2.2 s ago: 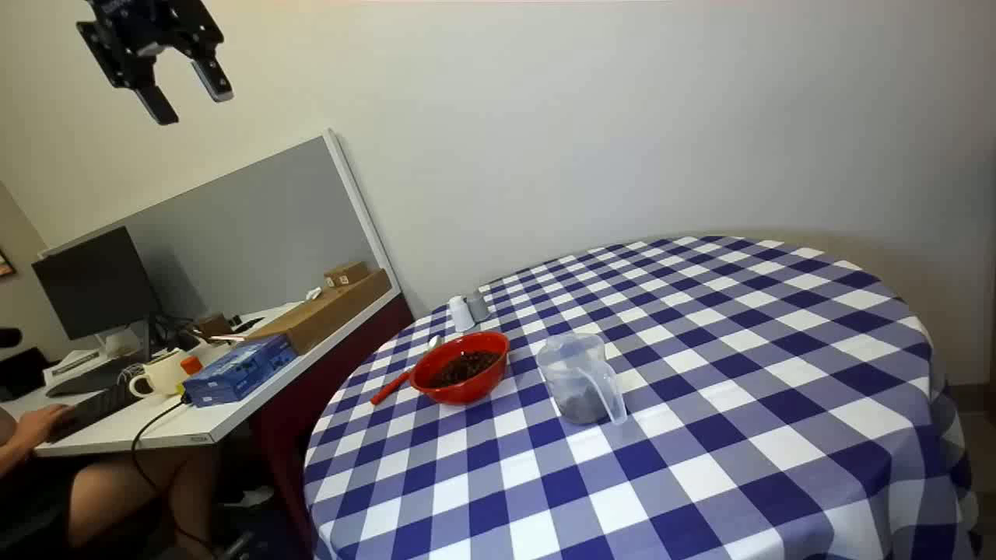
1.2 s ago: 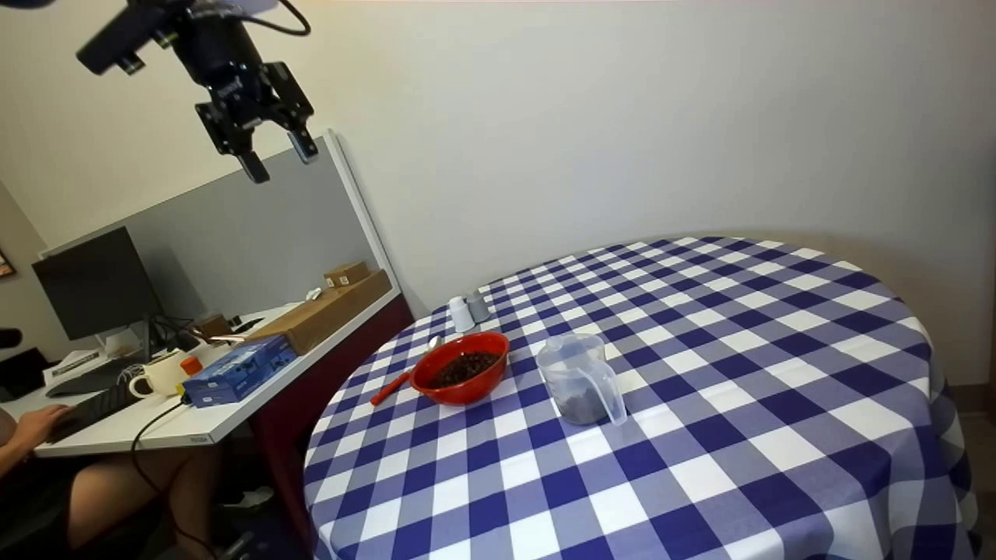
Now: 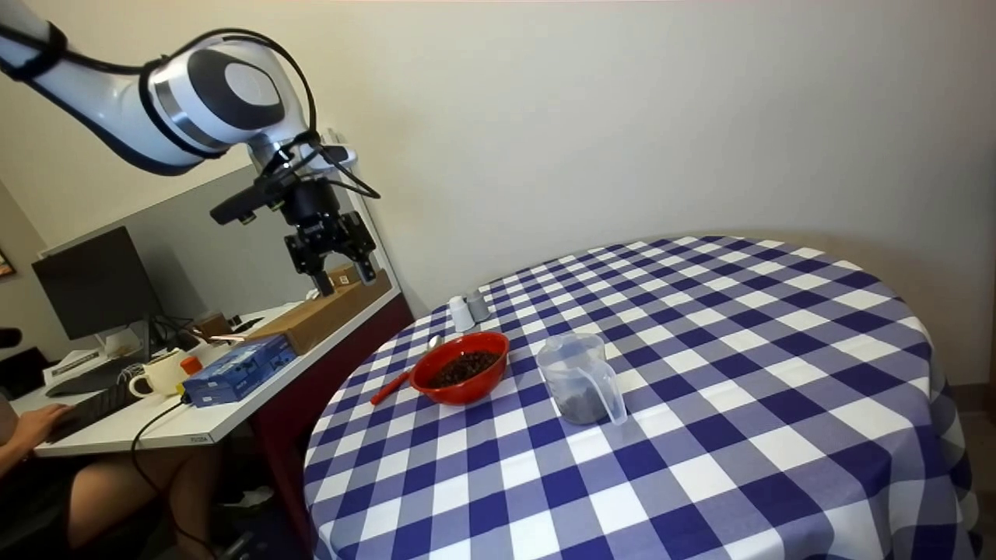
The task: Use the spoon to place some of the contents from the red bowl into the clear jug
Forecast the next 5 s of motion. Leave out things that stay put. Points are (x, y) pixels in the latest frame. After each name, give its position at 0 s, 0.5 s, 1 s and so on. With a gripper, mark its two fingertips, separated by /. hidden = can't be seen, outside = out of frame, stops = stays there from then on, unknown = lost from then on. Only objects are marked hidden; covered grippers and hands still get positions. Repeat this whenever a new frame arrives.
red-handled spoon: (406, 373) (406, 373) (406, 373) (406, 373) (406, 373) (406, 373) (406, 372) (404, 363) (402, 353) (395, 338) (392, 312)
gripper: (371, 285)/(333, 295) (392, 318)/(356, 325) (391, 338)/(358, 342) (401, 356)/(369, 359) (398, 371)/(367, 373) (397, 383)/(369, 383) (395, 388)/(375, 388) (389, 391)/(384, 391) (390, 385)/(384, 384) (382, 352)/(376, 353) (375, 325)/(368, 327)

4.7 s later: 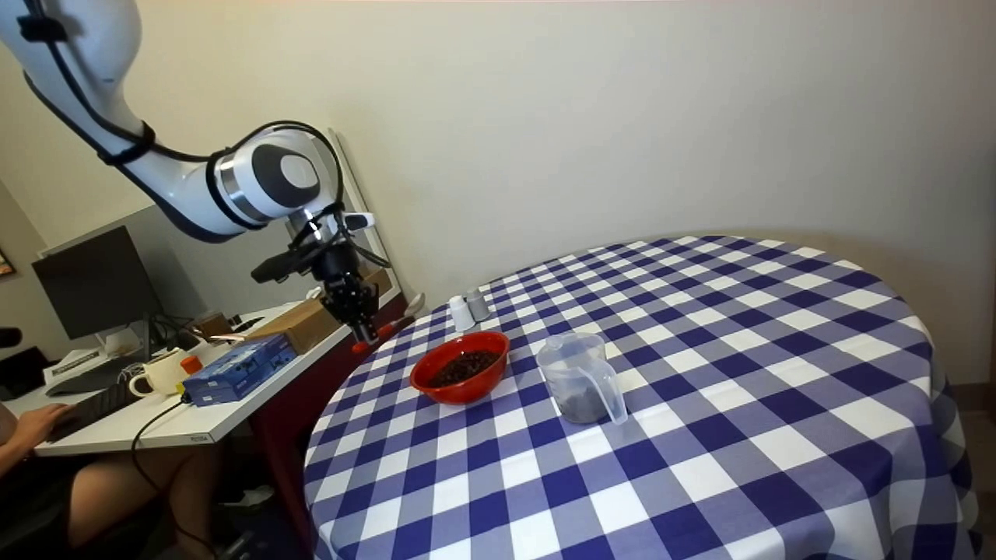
red-handled spoon: (389, 327) (395, 299) (400, 293) (403, 299) (417, 304) (429, 323) (432, 339) (435, 346) (438, 350) (441, 355) (444, 359)
gripper: (374, 342)/(368, 343) (381, 309)/(374, 312) (388, 296)/(379, 301) (392, 294)/(381, 301) (410, 290)/(398, 298) (423, 308)/(410, 317) (426, 323)/(414, 331) (430, 330)/(418, 338) (435, 338)/(423, 347) (438, 343)/(426, 352) (440, 345)/(428, 354)

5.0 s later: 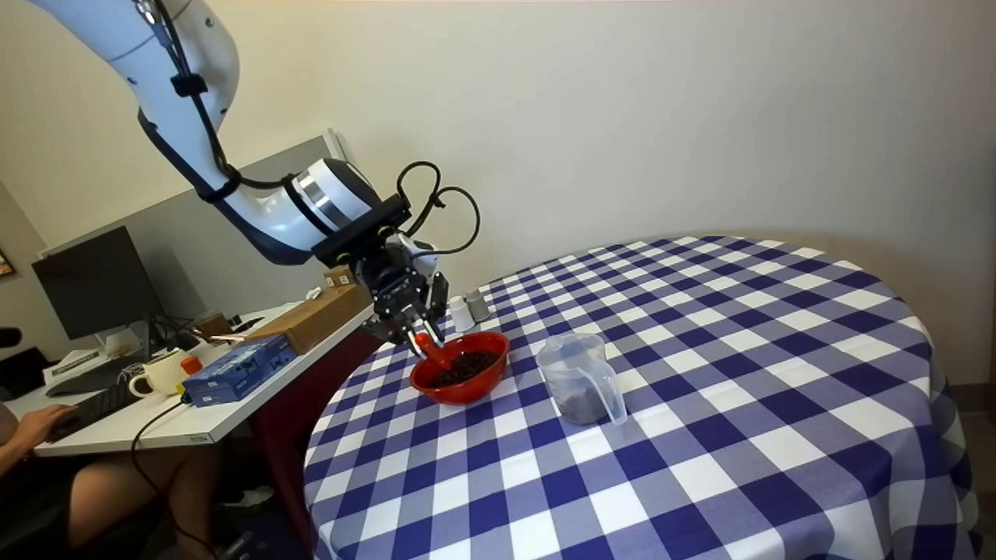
red-handled spoon: (444, 359) (447, 364) (448, 366) (448, 366) (443, 364) (419, 358) (416, 358) (422, 352) (425, 334) (440, 312) (454, 305)
spoonful of dark beans: (462, 370) (464, 368) (467, 363) (469, 358) (462, 355) (436, 352) (434, 350) (444, 342) (449, 322) (467, 298) (486, 290)
gripper: (440, 345)/(428, 354) (440, 357)/(429, 365) (439, 368)/(428, 374) (442, 373)/(431, 378) (435, 373)/(424, 377) (411, 365)/(400, 369) (405, 364)/(394, 368) (413, 362)/(402, 365) (413, 345)/(403, 347) (427, 321)/(416, 323) (435, 307)/(424, 310)

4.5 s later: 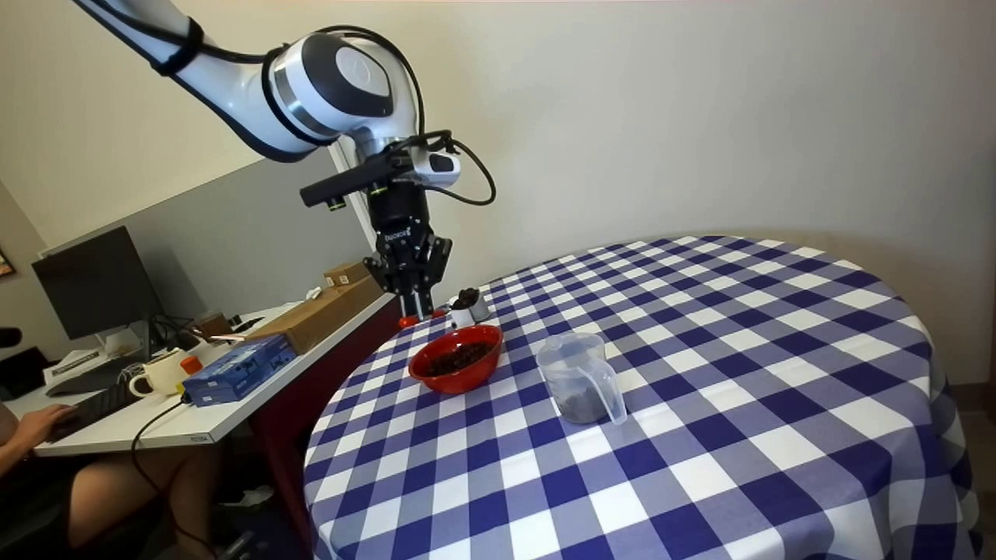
red-handled spoon: (439, 313) (453, 306) (468, 299) (483, 298) (497, 310) (510, 319) (520, 324) (527, 323) (532, 319) stops
spoonful of dark beans: (465, 299) (485, 290) (504, 282) (522, 280) (539, 291) (553, 300) (563, 305) (568, 304) (572, 300) stops
gripper: (426, 323)/(415, 325) (434, 308)/(423, 310) (448, 303)/(437, 305) (462, 316)/(450, 317) (475, 327)/(462, 327) (485, 338)/(472, 339) (495, 341)/(481, 343) (500, 340)/(487, 343) (507, 333)/(494, 338) (511, 328)/(498, 334) (512, 325)/(498, 333)

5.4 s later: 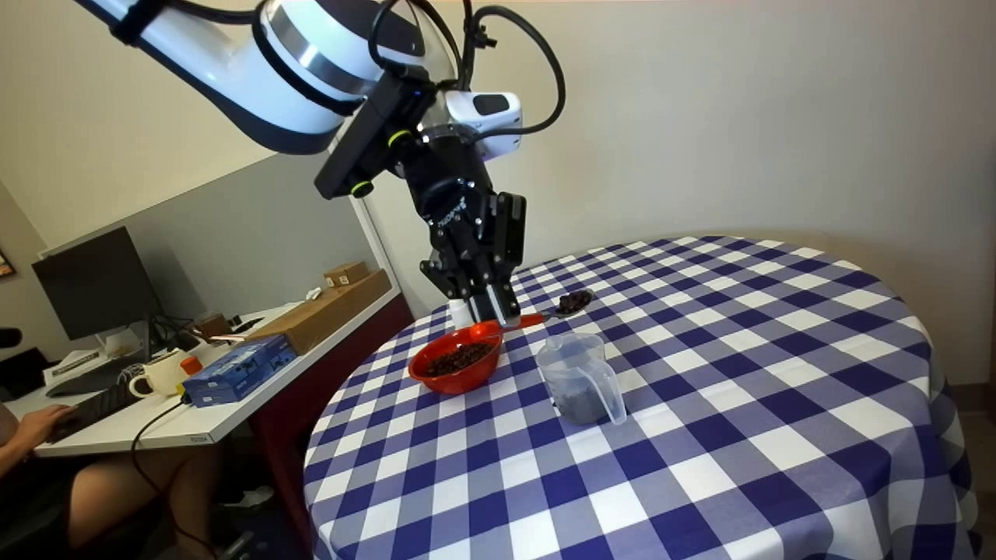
red-handled spoon: (535, 319) (534, 323) (540, 325) (549, 319) (552, 314) (554, 310) (548, 308) (541, 305) (526, 302) (462, 298) (433, 313)
spoonful of dark beans: (573, 303) (571, 309) (576, 312) (581, 315) (581, 350) (581, 393) (580, 401) stops
gripper: (513, 329)/(499, 336) (513, 331)/(500, 340) (521, 332)/(508, 341) (534, 324)/(521, 335) (538, 315)/(525, 328) (541, 306)/(529, 321) (543, 297)/(532, 312) (553, 279)/(542, 296) (513, 302)/(502, 316) (444, 291)/(434, 300) (420, 315)/(410, 321)

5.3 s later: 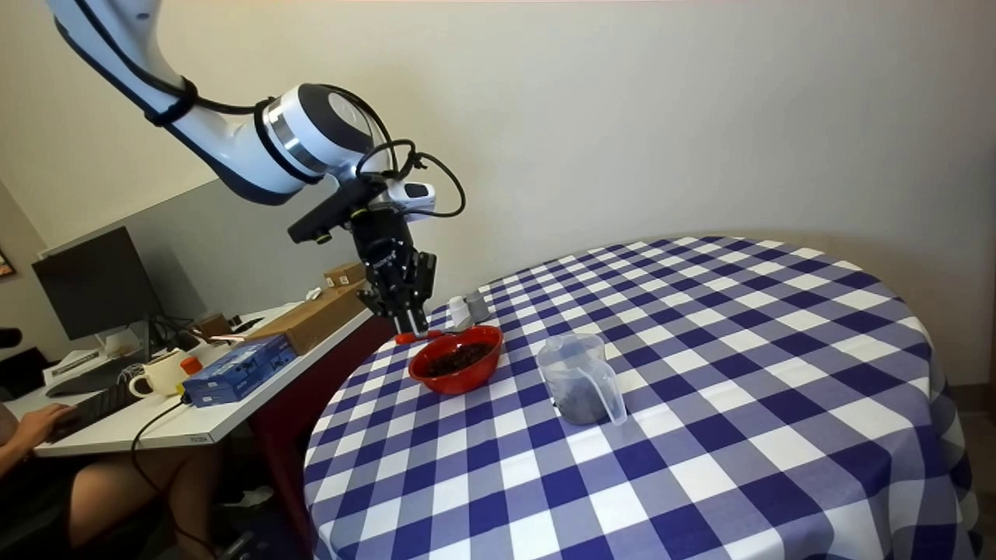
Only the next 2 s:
red-handled spoon: (434, 333) (445, 354) (449, 362) stops
gripper: (423, 336)/(413, 341) (433, 358)/(423, 363) (435, 376)/(425, 380) (441, 359)/(408, 373) (454, 272)/(411, 289)

